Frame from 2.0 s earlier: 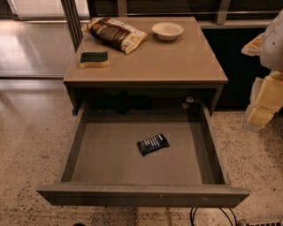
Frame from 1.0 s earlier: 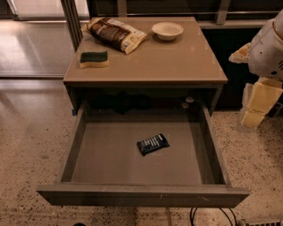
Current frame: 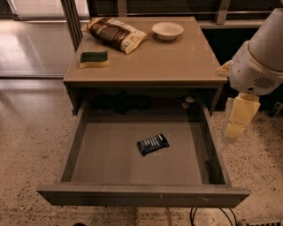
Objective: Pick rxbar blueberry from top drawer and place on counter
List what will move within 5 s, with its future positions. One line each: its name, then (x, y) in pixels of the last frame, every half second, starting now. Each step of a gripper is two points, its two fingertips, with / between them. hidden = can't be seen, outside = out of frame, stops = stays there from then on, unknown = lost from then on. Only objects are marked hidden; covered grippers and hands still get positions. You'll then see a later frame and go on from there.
robot gripper with yellow fingers: (228, 140)/(217, 71) (212, 146)/(202, 82) (203, 147)/(195, 83) (191, 151)/(186, 89) (178, 156)/(175, 96) (168, 160)/(165, 102) (163, 163)/(160, 107) (159, 164)/(156, 112) (156, 166)/(154, 116) (150, 167)/(148, 119) (145, 168)/(142, 121)

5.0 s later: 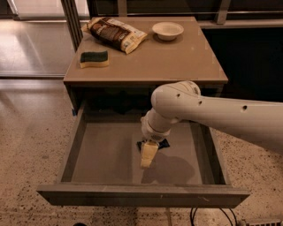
dark blue rxbar: (153, 144) (153, 144) (153, 144) (153, 144) (153, 144) (153, 144) (153, 144) (151, 150) (151, 154) (152, 152) (155, 146)
robot gripper with yellow fingers: (145, 168)/(142, 121) (145, 170)/(142, 124) (145, 172)/(143, 127) (145, 174)/(144, 128) (150, 172)/(150, 128) (153, 169)/(154, 129) (153, 166)/(154, 133) (151, 162)/(153, 142) (151, 162)/(153, 148) (152, 160)/(154, 146) (155, 152)/(157, 141)

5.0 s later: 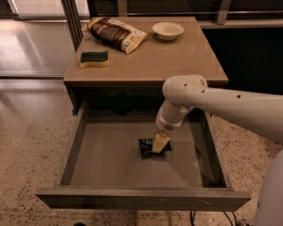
dark blue rxbar: (155, 146) (165, 126) (166, 106) (163, 87) (157, 75) (152, 69) (146, 75) (147, 75) (147, 75) stops
robot gripper with yellow fingers: (155, 152)/(157, 141) (167, 133)/(165, 121) (169, 112)/(166, 101) (166, 94)/(163, 82) (160, 82)/(158, 70) (154, 76)/(153, 64) (148, 82)/(148, 71) stops

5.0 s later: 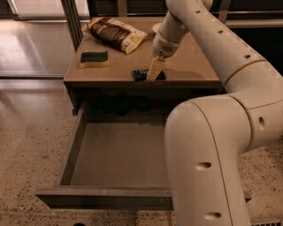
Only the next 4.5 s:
dark blue rxbar: (149, 75) (149, 75) (149, 75) (149, 69) (146, 51) (140, 41) (140, 46) (138, 60) (137, 63) (135, 66)
robot gripper with yellow fingers: (150, 82)/(150, 70) (150, 82)/(150, 70) (151, 82)/(151, 70) (150, 76)/(150, 64) (148, 58)/(146, 46) (142, 48)/(140, 37) (142, 53)/(141, 42) (139, 66)/(139, 55) (138, 69)/(138, 58) (137, 72)/(137, 61)

